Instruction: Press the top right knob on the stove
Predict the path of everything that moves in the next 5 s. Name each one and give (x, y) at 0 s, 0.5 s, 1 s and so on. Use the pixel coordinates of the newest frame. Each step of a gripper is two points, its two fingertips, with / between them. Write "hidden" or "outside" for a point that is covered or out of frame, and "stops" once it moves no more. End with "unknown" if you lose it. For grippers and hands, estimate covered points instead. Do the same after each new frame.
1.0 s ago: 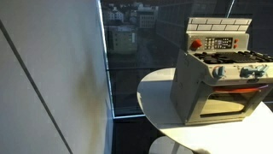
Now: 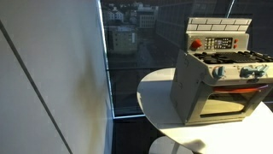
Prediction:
black robot gripper: outside outside outside outside (270, 26)/(271, 25) (269, 27)/(271, 26) (265, 28)/(271, 27) (257, 30)/(271, 31) (250, 33)/(268, 34) (246, 36)/(264, 37) (242, 39)/(260, 40)

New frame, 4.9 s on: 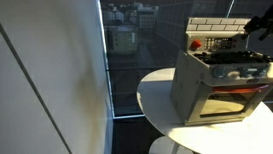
black robot gripper: (242, 38)/(260, 40) (241, 40)/(259, 41) (240, 41)/(257, 42) (239, 41)/(256, 43) (238, 41)/(255, 43) (238, 41)/(254, 44) (237, 41)/(254, 44) (238, 43)/(255, 45) (241, 43)/(258, 45) (248, 41)/(265, 44) (261, 38)/(271, 40)

